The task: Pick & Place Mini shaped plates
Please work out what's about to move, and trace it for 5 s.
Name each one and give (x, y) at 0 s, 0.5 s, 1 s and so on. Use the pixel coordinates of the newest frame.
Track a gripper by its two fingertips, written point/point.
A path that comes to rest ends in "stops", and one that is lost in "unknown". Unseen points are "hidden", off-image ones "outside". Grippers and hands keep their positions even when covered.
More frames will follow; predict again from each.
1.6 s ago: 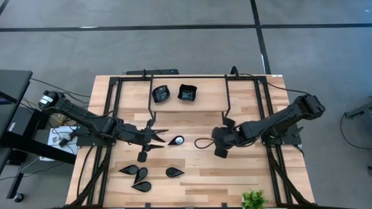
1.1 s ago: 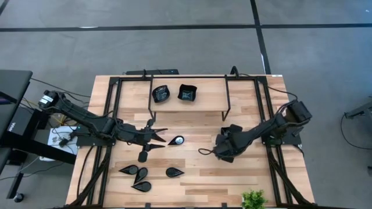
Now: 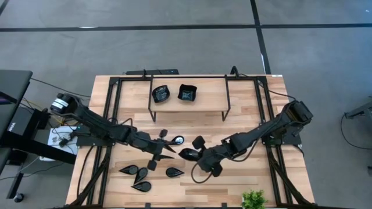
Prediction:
black leaf-shaped dish: (189, 154) (186, 152) (184, 149) (182, 147) (181, 145) (181, 140) (183, 132) (185, 124) (179, 115) (171, 105) (163, 95)
robot's left gripper: (176, 153)/(174, 158) (180, 148)/(179, 155) (181, 147)/(179, 153) (180, 148)/(179, 152) (180, 150)/(180, 150) (179, 150)/(179, 150) (180, 147)/(180, 147) (185, 135)/(185, 135) (166, 100)/(166, 100) (161, 97)/(162, 98) (164, 100)/(166, 104)
robot's right gripper: (194, 160)/(194, 160) (191, 154)/(191, 154) (190, 151)/(190, 151) (187, 152)/(187, 151) (186, 151)/(185, 148) (184, 150)/(182, 145) (203, 141)/(202, 136) (209, 134)/(209, 131) (208, 128)/(209, 124) stops

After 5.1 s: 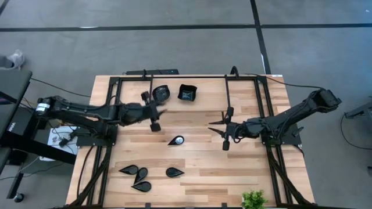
black teardrop-shaped dish: (177, 140) (177, 140) (177, 140) (177, 140) (177, 141) (176, 141) (176, 141) (176, 141) (181, 141) (193, 127) (203, 105)
robot's left gripper: (167, 105)/(168, 109) (170, 145)/(169, 149) (172, 149)/(172, 153) (170, 148)/(169, 152) stops
robot's right gripper: (208, 128)/(209, 125) (207, 131)/(207, 127) (193, 146)/(193, 142) (179, 150)/(178, 147) (174, 147)/(173, 143) (176, 146)/(175, 143) (177, 147)/(176, 144) (177, 145)/(177, 142) (177, 143)/(177, 143) (193, 138)/(193, 138) (205, 104)/(205, 104)

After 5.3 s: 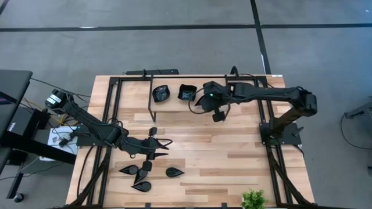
black teardrop-shaped dish: (174, 172) (174, 172) (174, 172) (174, 172) (174, 172) (174, 172) (174, 172) (174, 172) (176, 170) (179, 168) (180, 167)
robot's left gripper: (169, 150)/(168, 154) (169, 150)/(168, 154) (169, 150)/(168, 154) (169, 150)/(168, 154) (172, 159)/(171, 163) (175, 168)/(174, 172) (169, 178)/(168, 182) (166, 185)/(165, 189) (172, 175)/(172, 178) (173, 168)/(172, 171) (175, 168)/(174, 171)
robot's right gripper: (204, 104)/(204, 104) (205, 103)/(205, 102) (210, 100)/(210, 98) (209, 111)/(209, 108) (210, 156)/(209, 153) (207, 148)/(206, 145) (195, 164)/(194, 162) (184, 173)/(183, 171) (182, 175)/(181, 173) (181, 180)/(179, 177) (196, 175)/(195, 173)

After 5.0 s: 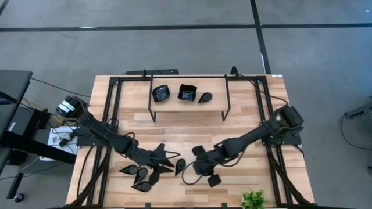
black teardrop-shaped dish: (180, 167) (180, 167) (180, 167) hidden hidden hidden hidden hidden (208, 96) (206, 92) (206, 93)
robot's left gripper: (175, 168)/(174, 171) (183, 167)/(184, 171) (181, 168)/(182, 172) (180, 169)/(180, 173) (183, 166)/(184, 169) (181, 163)/(182, 167) (182, 162)/(182, 163) (191, 151)/(191, 152) (209, 104)/(209, 104) (209, 94)/(209, 95) (210, 97)/(210, 97)
robot's right gripper: (196, 175)/(195, 173) (204, 169)/(203, 166) (204, 165)/(203, 162) (204, 166)/(203, 163) (204, 166)/(203, 163) (204, 166)/(203, 163) (204, 166)/(203, 163) (215, 171)/(214, 168) (219, 161)/(218, 158) stops

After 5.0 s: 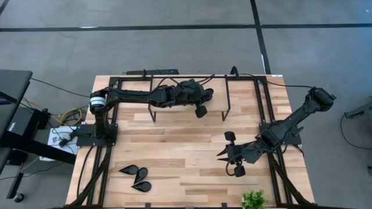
black teardrop-shaped dish: (142, 187) (142, 187) (142, 187) (142, 187) hidden (142, 187) (142, 187) (143, 187) (144, 187) (162, 174) (203, 122)
robot's left gripper: (210, 97)/(210, 97) (210, 99)/(210, 99) (210, 96)/(212, 99) (200, 129)/(200, 133) (156, 187)/(156, 191) (141, 192)/(141, 196) (141, 186)/(140, 193) (143, 188)/(142, 193) (145, 187)/(145, 192) (163, 178)/(163, 178) (203, 128)/(203, 128)

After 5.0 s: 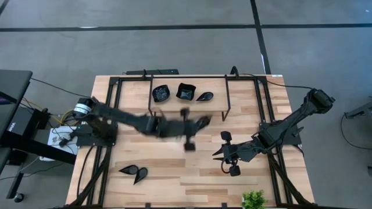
black teardrop-shaped dish: (203, 122) (205, 89) (207, 95) (207, 96) (206, 96) stops
robot's left gripper: (203, 128)/(203, 128) (206, 95)/(206, 95) (209, 99)/(209, 99) (209, 99)/(209, 100) (208, 97)/(209, 101) (210, 108)/(210, 112) (177, 151)/(176, 156) (155, 165)/(154, 170) stops
robot's right gripper: (213, 158)/(213, 155) (214, 159)/(213, 156) (210, 150)/(210, 148) (210, 150)/(210, 147) (211, 150)/(210, 147) (210, 148)/(209, 145) (208, 117)/(209, 115) (206, 106)/(207, 105) (210, 105)/(210, 105) (209, 101)/(209, 101) (210, 97)/(210, 97)

